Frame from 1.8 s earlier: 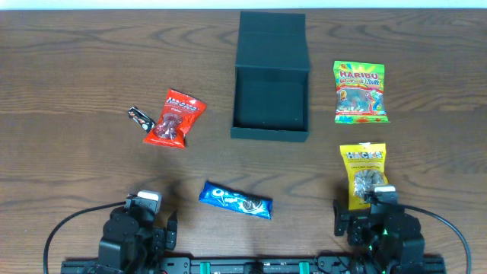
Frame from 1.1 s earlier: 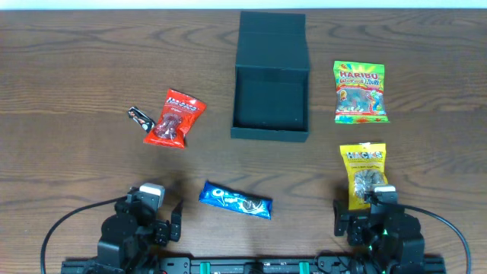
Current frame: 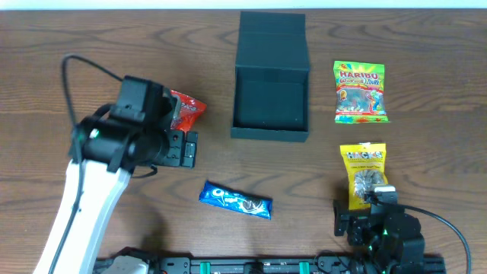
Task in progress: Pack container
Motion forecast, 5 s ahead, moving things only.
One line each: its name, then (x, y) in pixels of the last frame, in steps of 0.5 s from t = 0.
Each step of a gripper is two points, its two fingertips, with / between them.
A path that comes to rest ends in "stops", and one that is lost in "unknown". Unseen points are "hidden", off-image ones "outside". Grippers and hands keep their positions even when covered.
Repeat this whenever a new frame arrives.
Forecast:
red candy bag: (175, 119) (175, 119) (175, 119) (176, 119) (178, 118) (185, 109) (199, 94) (250, 79) (254, 90) (255, 95) (254, 100)
robot's left gripper: (154, 146)/(194, 151) (142, 114)/(179, 120) (157, 114)/(188, 120) (160, 117)/(190, 123) (169, 120)/(181, 122) (180, 118)/(183, 118) (190, 98)/(191, 99) (250, 81)/(251, 81) (253, 91)/(254, 91) (253, 98)/(254, 98) (250, 101)/(257, 102)

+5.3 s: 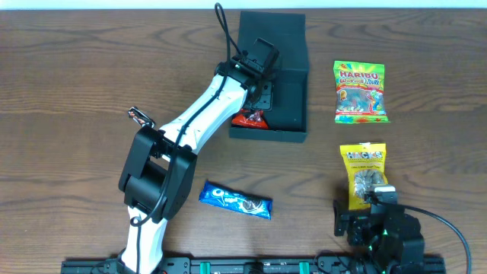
robot's left gripper: (242, 100)/(265, 101) (243, 79)/(279, 86) (213, 76)/(256, 92) (177, 128)/(219, 145) (170, 136)/(212, 153) (168, 138)/(211, 155) (168, 149)/(209, 165) (171, 146)/(211, 162) stops
robot's right gripper: (337, 203)/(375, 201) (337, 203)/(375, 201) (337, 203)/(375, 201) (343, 172)/(380, 174) (363, 173)/(399, 187) (353, 164)/(393, 178) (350, 163)/(390, 171) (360, 162)/(399, 165) (350, 170)/(386, 173) (349, 169)/(384, 174) (348, 169)/(381, 175)

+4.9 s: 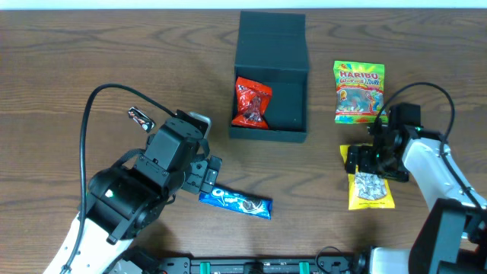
yellow Hacks candy bag: (367, 176) (367, 175) (368, 172) (350, 146) (304, 116) (289, 107) (286, 102) stops
robot's right gripper: (348, 167)/(382, 173) (356, 170)/(373, 174) (364, 169)/(367, 169) (361, 141)/(364, 142) (300, 115)/(304, 116) (284, 98)/(287, 99) (283, 96)/(286, 97) (285, 97)/(288, 98) (281, 94)/(292, 98) (274, 90)/(310, 97) (358, 77)/(399, 79)

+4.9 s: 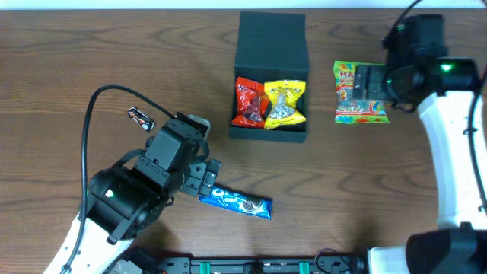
green Haribo gummy bag: (361, 92) (361, 92) (361, 92) (356, 91) (345, 90) (334, 88) (319, 89) (295, 95) (280, 100) (277, 103) (276, 103)
robot's right gripper: (355, 85)/(397, 89) (346, 79)/(381, 80) (343, 91)/(375, 93) (346, 96)/(371, 99) (360, 95)/(362, 95) (373, 84)/(373, 84) (294, 88)/(294, 88) (278, 102)/(278, 102) (280, 100)/(280, 100) (262, 95)/(297, 98) (263, 79)/(298, 82)

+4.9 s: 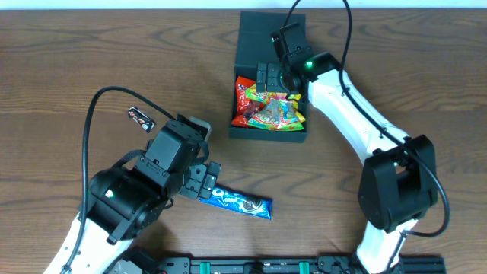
green Haribo gummy bag: (276, 103) (276, 103) (276, 103) (276, 103) (282, 103) (287, 102) stops
robot's left gripper: (172, 152)/(212, 169) (172, 152)/(212, 169) (172, 152)/(212, 169) (172, 152)/(212, 169) (172, 152)/(212, 169) (172, 152)/(212, 169) (168, 166)/(209, 181) (155, 180)/(196, 171) (208, 207)/(231, 176) (222, 209)/(245, 180) (223, 213)/(244, 186)
robot's right gripper: (262, 79)/(297, 82) (278, 83)/(314, 85) (265, 77)/(306, 77) (261, 109)/(296, 106) (279, 106)/(314, 105) (281, 95)/(318, 92) (287, 102)/(329, 98) (325, 153)/(371, 153) (330, 167)/(376, 166) stops

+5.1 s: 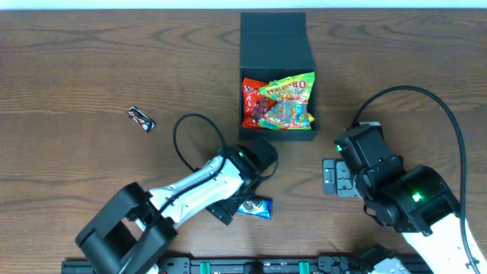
blue Oreo packet: (236, 200) (237, 201) (238, 202) (237, 174) (239, 130) (251, 105) (253, 99) stops
robot's left gripper: (223, 215)/(245, 189) (234, 209)/(241, 201) (236, 208)/(241, 202) (233, 198)/(237, 195) (232, 131)/(238, 133) (252, 107)/(256, 109) (250, 97)/(254, 98) (247, 100)/(257, 102) (238, 87)/(270, 95) (214, 103)/(249, 112) (219, 115)/(253, 124)

